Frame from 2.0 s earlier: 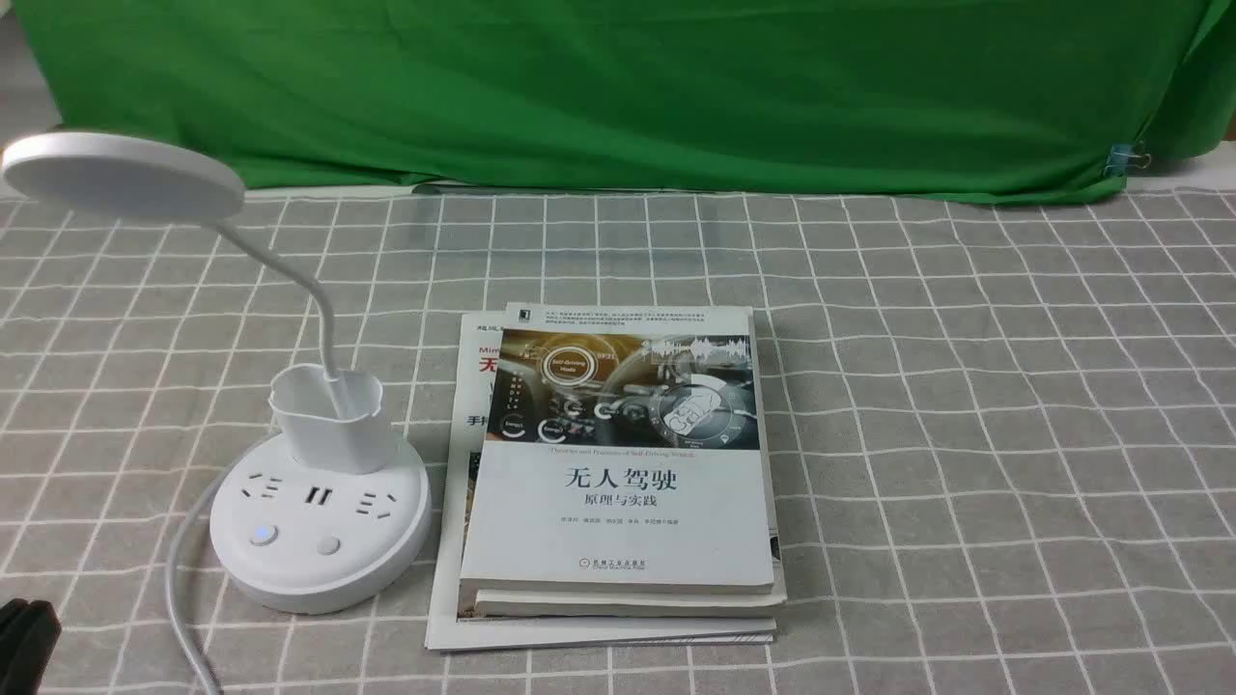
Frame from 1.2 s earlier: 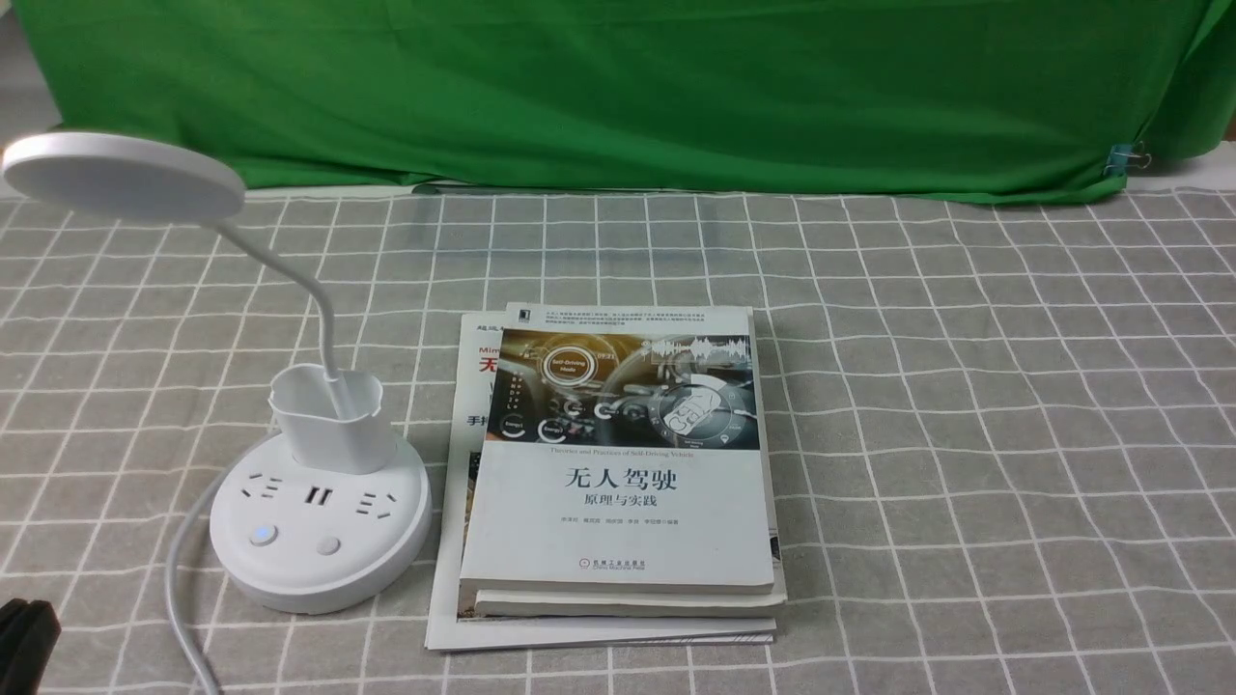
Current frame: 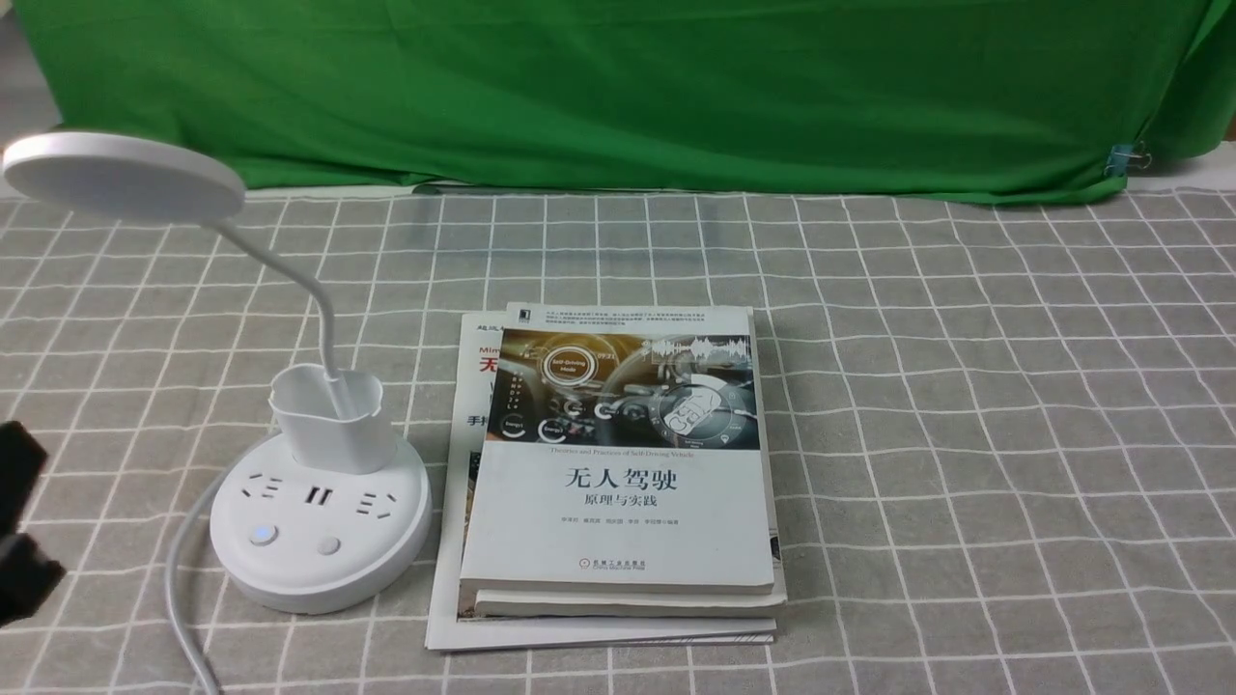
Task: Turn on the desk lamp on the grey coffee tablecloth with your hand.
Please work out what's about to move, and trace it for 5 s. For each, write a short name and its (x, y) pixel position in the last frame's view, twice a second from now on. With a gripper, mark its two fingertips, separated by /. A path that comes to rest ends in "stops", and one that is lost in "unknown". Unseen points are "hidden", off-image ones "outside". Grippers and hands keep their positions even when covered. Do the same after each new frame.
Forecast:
robot's left gripper: (20, 448)/(24, 448) (133, 475)/(136, 473) (156, 496)/(160, 494) (236, 534)/(239, 534) (307, 514)/(310, 515) (324, 528)/(327, 529) (329, 533)/(332, 534) (333, 528)/(336, 529) (333, 515)/(336, 516) stops

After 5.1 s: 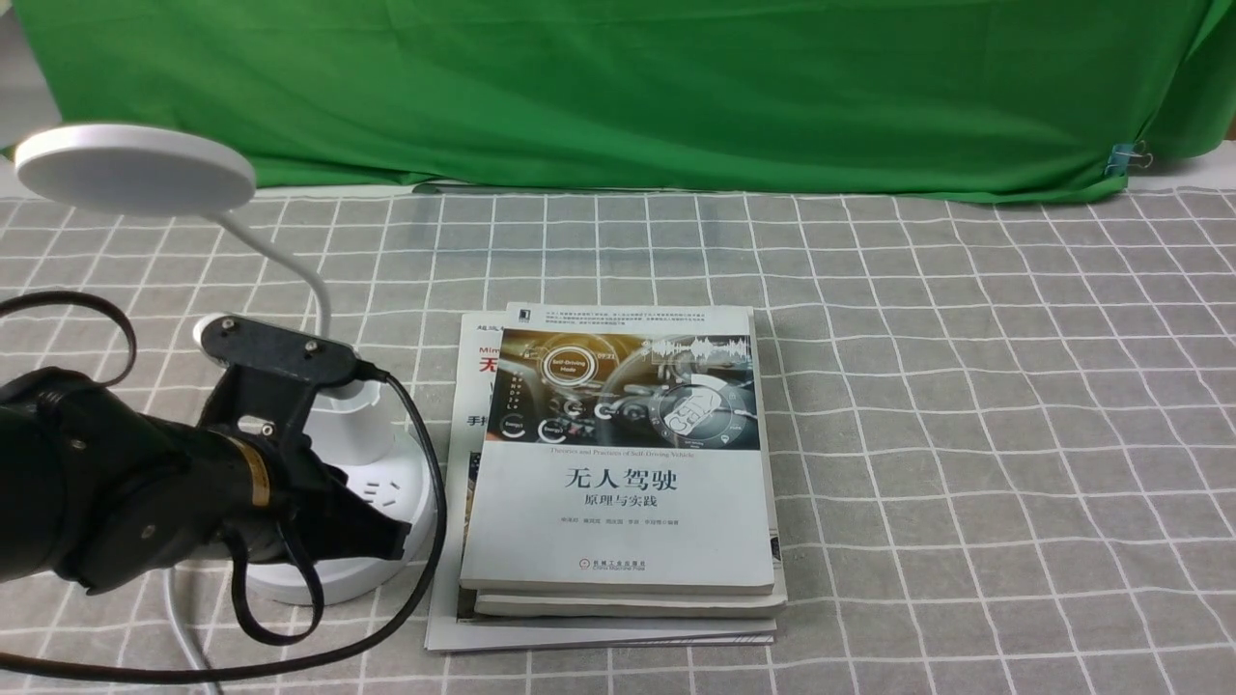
robot's left gripper: (338, 511)/(341, 512) (343, 512)/(345, 512) (343, 511)/(346, 511) (335, 510)/(338, 511) (331, 474)/(334, 475) (335, 510)/(338, 511) (346, 519)/(349, 520) (325, 512)/(328, 513) (322, 514)/(325, 515) (346, 519)/(349, 520) (320, 456)/(323, 457)

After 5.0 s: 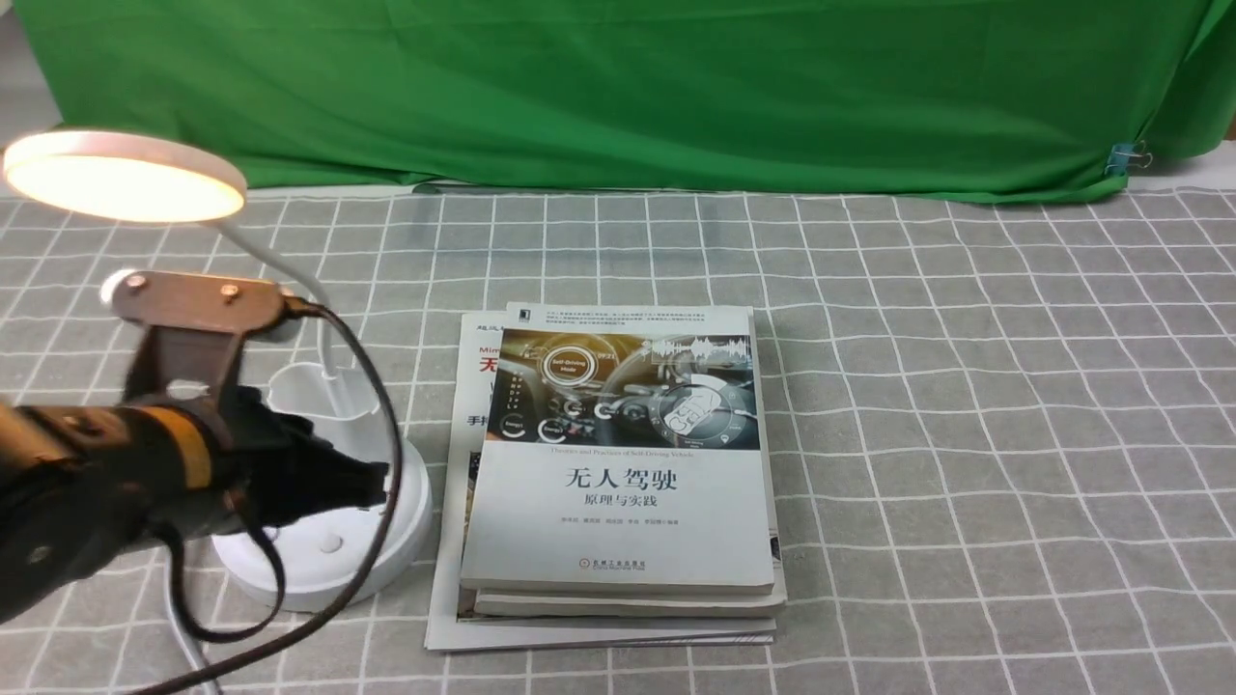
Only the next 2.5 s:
robot's left gripper: (320, 456)/(323, 457) (226, 475)/(230, 477) (123, 439)/(128, 441) (60, 592)/(64, 593) (56, 609)/(60, 610) (55, 607)/(59, 608)

